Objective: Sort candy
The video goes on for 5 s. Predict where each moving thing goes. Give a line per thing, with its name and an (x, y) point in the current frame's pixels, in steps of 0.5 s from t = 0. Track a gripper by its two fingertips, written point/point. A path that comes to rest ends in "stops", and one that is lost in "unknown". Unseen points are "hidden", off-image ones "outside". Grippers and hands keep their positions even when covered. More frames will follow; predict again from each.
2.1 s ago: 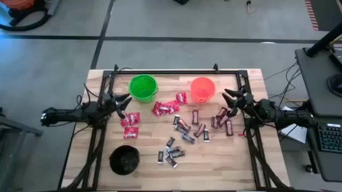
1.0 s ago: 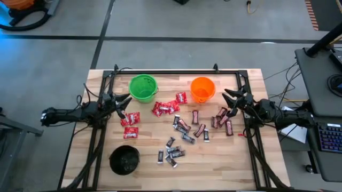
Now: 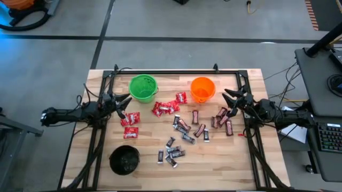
robot's left gripper: (130, 95)/(132, 98) (124, 89)/(123, 92) (134, 99)/(136, 102) (141, 103)/(144, 105) (147, 100)/(148, 103) (143, 98)/(144, 102) (142, 97)/(143, 102) (140, 99)/(141, 104) (140, 100)/(141, 104) (142, 101)/(143, 105) (146, 102)/(148, 106)
robot's right gripper: (219, 95)/(221, 91) (220, 92)/(221, 90) (216, 99)/(218, 98) (211, 100)/(214, 98) (204, 104)/(207, 102) (200, 126)/(208, 124) (197, 134)/(205, 132) (194, 132)/(200, 132) (194, 131)/(196, 131) (192, 106)/(194, 106) (203, 84)/(205, 83)

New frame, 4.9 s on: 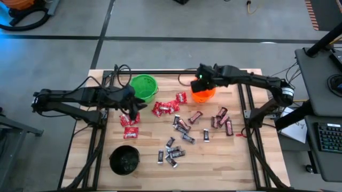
robot's left gripper: (146, 102)/(147, 105) (141, 107)/(144, 110) (138, 110)/(140, 111) (138, 110)/(141, 111) (139, 113)/(142, 115) (140, 117)/(143, 118) (135, 119)/(140, 121) (134, 117)/(141, 121) (132, 121)/(139, 125) stops
robot's right gripper: (201, 85)/(203, 85) (203, 84)/(205, 83) (202, 85)/(205, 83) (201, 84)/(207, 81) (200, 86)/(207, 82) (202, 91)/(208, 87) (201, 102)/(206, 98) stops

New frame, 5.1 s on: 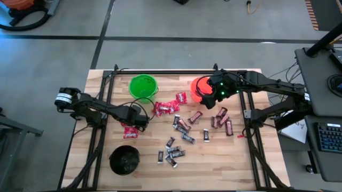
red candy packet: hidden hidden hidden (136, 127) (133, 136) (130, 150) (125, 162) (125, 161) (128, 157) (129, 163) (129, 165)
robot's left gripper: (131, 120)/(137, 123) (130, 120)/(137, 123) (132, 121)/(134, 122) (134, 122)/(134, 122) (137, 127)/(137, 127) (127, 149)/(127, 149) (114, 169)/(114, 169) (114, 165)/(114, 165) (119, 160)/(119, 160) (118, 156)/(119, 162) (130, 139)/(131, 144)
robot's right gripper: (200, 103)/(206, 99) (200, 103)/(206, 99) (200, 103)/(206, 99) (200, 103)/(206, 99) (200, 103)/(206, 99) (200, 103)/(205, 99) (201, 103)/(205, 99) (200, 104)/(206, 99) (200, 104)/(205, 99) (200, 104)/(206, 98) (187, 93)/(190, 88)

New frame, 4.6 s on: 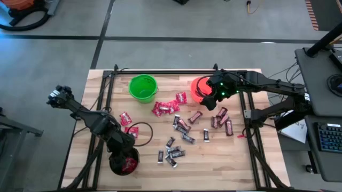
robot's left gripper: (119, 156)/(121, 162) (131, 132)/(133, 136) (128, 108)/(131, 110) (123, 120)/(126, 121) (122, 120)/(125, 121) (120, 117)/(126, 118) (122, 117)/(128, 118) (121, 117)/(127, 118) (121, 117)/(127, 118) (123, 117)/(124, 117) (123, 115)/(124, 115)
robot's right gripper: (200, 104)/(205, 98) (188, 93)/(191, 88) (196, 97)/(200, 93) (201, 104)/(205, 100) (201, 103)/(205, 100) (197, 102)/(203, 98) stops

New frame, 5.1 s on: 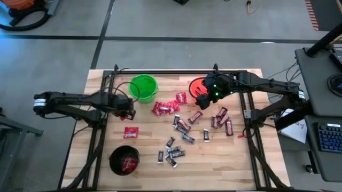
red candy packet: (123, 115) (122, 120) (124, 132) (127, 145) (130, 158) stops
robot's left gripper: (124, 113)/(125, 113) (126, 118)/(126, 118) (123, 142)/(123, 142) (123, 156)/(124, 158) (125, 153)/(126, 157) (145, 131)/(145, 134) (151, 127)/(151, 129) (147, 114)/(147, 117) (147, 109)/(148, 111) (148, 112)/(148, 114) (147, 103)/(148, 105)
robot's right gripper: (196, 104)/(202, 100) (196, 104)/(201, 100) (196, 104)/(201, 100) (196, 104)/(201, 100) (196, 110)/(202, 107) (201, 121)/(208, 117) (204, 135)/(211, 131) (206, 136)/(213, 134) (202, 137)/(209, 135) (203, 136)/(207, 135) (201, 135)/(201, 135)

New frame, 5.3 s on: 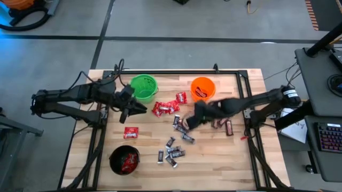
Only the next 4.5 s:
silver and black candy bar: hidden hidden (177, 67) (187, 63) (183, 68) (174, 71) (172, 73) stops
robot's left gripper: (147, 109)/(147, 112) (146, 87)/(147, 88) (144, 73)/(145, 75) (144, 73)/(145, 74) (151, 72)/(152, 73) (160, 67)/(161, 72) (168, 69)/(169, 73) (171, 70)/(172, 74) stops
robot's right gripper: (191, 119)/(191, 119) (177, 77)/(178, 77) (173, 67)/(173, 66) (189, 66)/(189, 66) (180, 67)/(180, 67) (172, 71)/(172, 71) (170, 75)/(170, 75) (170, 76)/(170, 76) (170, 75)/(170, 75) (171, 76)/(171, 73)

